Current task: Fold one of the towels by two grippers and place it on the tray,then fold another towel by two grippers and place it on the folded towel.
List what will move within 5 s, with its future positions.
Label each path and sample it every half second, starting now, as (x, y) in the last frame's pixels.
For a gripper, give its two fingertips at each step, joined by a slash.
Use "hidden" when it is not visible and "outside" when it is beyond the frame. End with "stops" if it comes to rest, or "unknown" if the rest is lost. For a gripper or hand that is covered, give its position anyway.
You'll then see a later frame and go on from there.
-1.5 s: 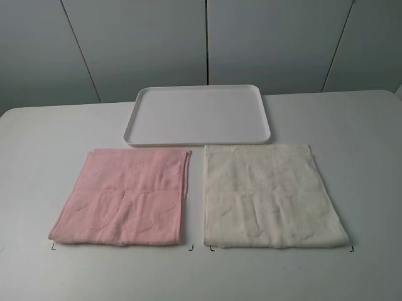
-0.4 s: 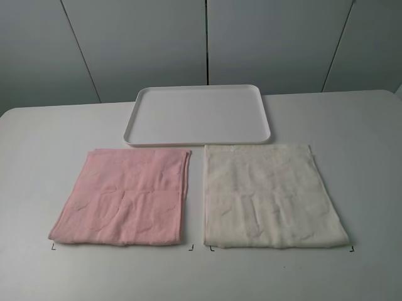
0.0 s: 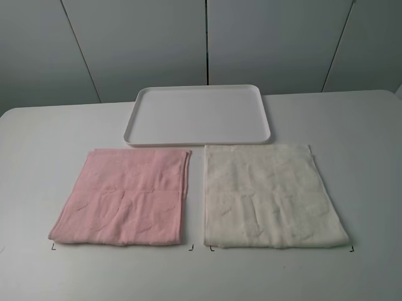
left gripper: outside outside outside outside outside outside (48, 230)/(60, 192) (40, 253)/(58, 213) (50, 258)/(67, 219) (50, 260)/(68, 221) (51, 260)/(69, 222)
right gripper: outside outside outside outside outside outside (220, 222)/(222, 187) (187, 259)/(190, 220) (173, 264)/(178, 226) (177, 271)/(180, 232) (177, 278)/(179, 237)

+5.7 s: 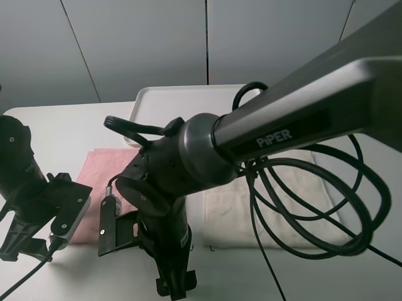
pink towel: (126, 196) (127, 198) (128, 201) (126, 201) (124, 203) (126, 190) (132, 187) (131, 180) (133, 174) (138, 172) (141, 170)
left gripper: (51, 260)/(69, 222) (51, 260)/(69, 222) (53, 259)/(68, 225) (57, 253)/(65, 232) (60, 243)/(63, 238) (62, 225)/(63, 221) (65, 209)/(64, 203) (70, 174)/(68, 169) (75, 165)/(74, 161) (77, 162)/(84, 156) (70, 161)/(90, 155)
right gripper: (176, 288)/(178, 245) (173, 274)/(174, 246) (168, 253)/(169, 248) (168, 250)/(169, 245) (168, 246)/(169, 241) (177, 207)/(178, 202) (177, 198)/(178, 193) (174, 177)/(176, 173) (175, 166)/(177, 161) (169, 170)/(185, 154) (165, 175)/(193, 150)

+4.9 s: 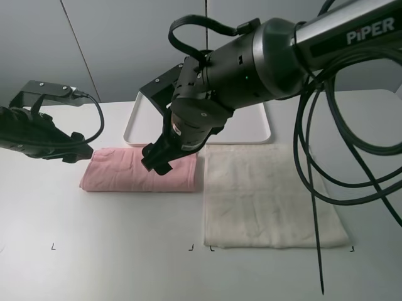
pink towel: (141, 170) (141, 170) (141, 170) (141, 170) (141, 170) (141, 170) (141, 170) (141, 170) (140, 170) (138, 170) (124, 169)
left gripper: (78, 161)/(92, 152) (48, 163)/(84, 163) (52, 171)/(88, 171) (55, 175)/(91, 175) (58, 179)/(92, 177) stops
right gripper: (164, 174)/(190, 149) (170, 178)/(200, 152) (171, 182)/(201, 156) (171, 192)/(207, 165) (157, 174)/(196, 149) (160, 173)/(200, 161) (162, 178)/(201, 169) (163, 180)/(201, 171) (172, 178)/(191, 172) (175, 175)/(182, 170) (146, 162)/(153, 157)

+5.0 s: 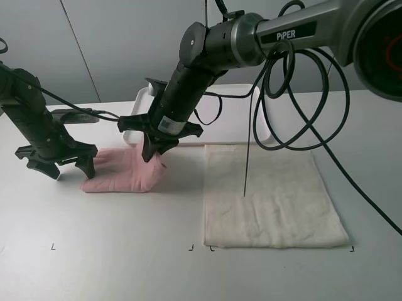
pink towel: (124, 169) (114, 168) (112, 171) (113, 171) (112, 171) (111, 169) (110, 168) (108, 166) (108, 166) (105, 166) (98, 163)
left gripper: (57, 179)/(92, 178) (57, 179)/(92, 178) (57, 180)/(91, 179) (56, 180)/(91, 179) (54, 167)/(89, 165) (53, 142)/(88, 139) (56, 126)/(90, 123) (58, 125)/(91, 122) stops
right gripper: (146, 162)/(153, 157) (110, 165)/(119, 163) (97, 164)/(105, 164) (101, 159)/(108, 160) (102, 157)/(110, 158) (96, 156)/(109, 160) (95, 152)/(117, 161) (115, 145)/(142, 155) (115, 155)/(143, 165) (115, 161)/(135, 166) (112, 162)/(122, 162)

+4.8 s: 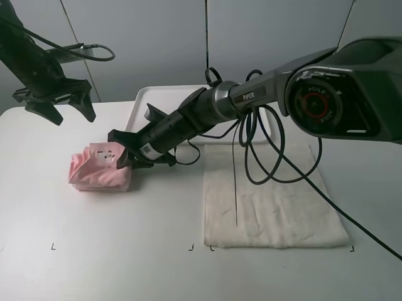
pink towel: (102, 167) (94, 156) (142, 128) (182, 108) (193, 110) stops
left gripper: (60, 125)/(93, 122) (60, 126)/(94, 123) (60, 127)/(93, 124) (60, 129)/(93, 125) (60, 129)/(93, 125) (62, 130)/(94, 126) (101, 156)/(125, 151) (140, 183)/(155, 175) (170, 210)/(178, 195) (188, 237)/(192, 210) (205, 261)/(206, 224)
right gripper: (117, 167)/(126, 167) (107, 153)/(117, 153) (153, 125)/(162, 126) (193, 105)/(201, 107) (190, 103)/(220, 117) (224, 72)/(257, 79) (285, 110)/(313, 104) (346, 149)/(368, 128) (375, 188)/(387, 157) (369, 228)/(366, 191) (366, 262)/(352, 220)

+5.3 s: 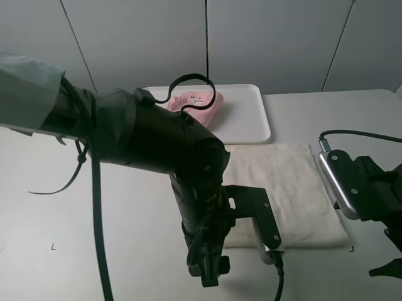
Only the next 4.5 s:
left gripper: (212, 271)/(212, 231) (211, 272)/(212, 232) (211, 273)/(212, 233) (211, 273)/(212, 234) (211, 273)/(212, 234) (211, 273)/(212, 234) (212, 273)/(212, 234) (216, 270)/(215, 232) (214, 260)/(213, 234) (213, 247)/(213, 238)
right gripper: (369, 273)/(354, 230) (364, 275)/(350, 231) (360, 276)/(346, 232) (358, 278)/(344, 235) (362, 282)/(348, 242) (346, 259)/(340, 241) (339, 251)/(337, 243) (336, 247)/(335, 242) stops

